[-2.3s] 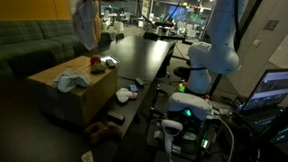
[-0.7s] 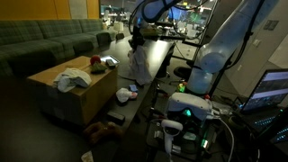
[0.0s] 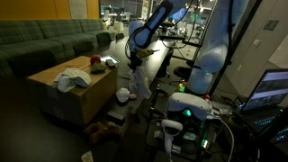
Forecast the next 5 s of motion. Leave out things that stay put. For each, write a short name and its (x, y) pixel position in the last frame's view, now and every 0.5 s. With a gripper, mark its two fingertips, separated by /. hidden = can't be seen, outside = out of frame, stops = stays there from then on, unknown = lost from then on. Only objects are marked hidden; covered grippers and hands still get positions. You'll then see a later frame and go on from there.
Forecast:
pale pink cloth: (140, 84) (133, 89) (127, 94) (123, 100) (121, 100) stops
gripper: (136, 72)/(135, 73) (130, 77)/(129, 78) (125, 84)/(123, 84) (121, 90)/(120, 90) (121, 90)/(119, 90) (124, 91)/(116, 92) (125, 93)/(114, 95) (130, 97)/(120, 100) (132, 101)/(123, 106) (136, 108)/(128, 114) (134, 119)/(126, 126)

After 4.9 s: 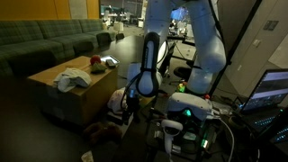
gripper: (134, 117)/(127, 125) (132, 125)/(125, 133) (128, 127)/(120, 135) (126, 124)/(118, 132) (124, 121)/(116, 128) (123, 118)/(115, 125) (123, 115)/(115, 121) (123, 114)/(115, 120) (124, 115)/(116, 120) (125, 116)/(116, 122) (123, 120)/(114, 125)

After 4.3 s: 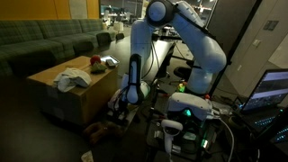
black rectangular eraser: (116, 118) (116, 119) (116, 120) (116, 121) (115, 121) (115, 121) (116, 119) (120, 112) (123, 101) (123, 82) (115, 66)
gripper: (125, 115)/(116, 121) (124, 118)/(115, 124) (122, 121)/(113, 126) (121, 120)/(113, 125) (119, 117)/(110, 122) (118, 119)/(112, 123) (120, 118)/(115, 122) (127, 113)/(122, 118) (128, 101)/(124, 106) (128, 81)/(122, 86) (121, 64)/(115, 67)

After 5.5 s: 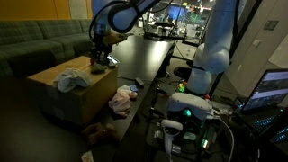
black rectangular eraser: (100, 62) (93, 64) (89, 66) (87, 68) stops
gripper: (105, 59)/(99, 62) (97, 63)/(91, 66) (94, 65)/(87, 68) (94, 62)/(82, 66) (100, 58)/(88, 62) (119, 63)/(109, 68) (130, 82)/(123, 89) (128, 104)/(122, 113) (118, 122)/(112, 134) (109, 126)/(101, 138) (107, 125)/(99, 135)

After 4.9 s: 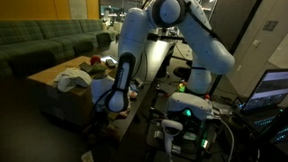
brown teddy bear: (101, 134) (101, 134) (101, 134) (102, 134) (106, 130) (113, 118) (114, 92) (107, 74) (91, 63) (77, 59) (72, 62)
gripper: (107, 125)/(99, 136) (109, 126)/(102, 136) (111, 130)/(105, 138) (109, 133)/(107, 136) (112, 131)/(111, 133) (120, 119)/(119, 121) (122, 93)/(121, 95) (115, 69)/(114, 70) (99, 58)/(97, 59) (83, 62)/(81, 63) (77, 64)/(75, 64)

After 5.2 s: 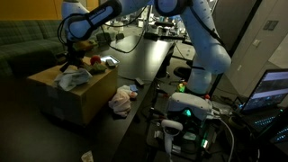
gripper: (78, 64)/(75, 65) (81, 63)/(75, 65) (84, 55)/(71, 59) (88, 46)/(75, 49) (98, 54)/(85, 58) (110, 77)/(98, 86) (114, 101)/(102, 112) (112, 120)/(100, 132) (106, 132)/(95, 145) (101, 142)/(90, 157) (96, 151)/outside

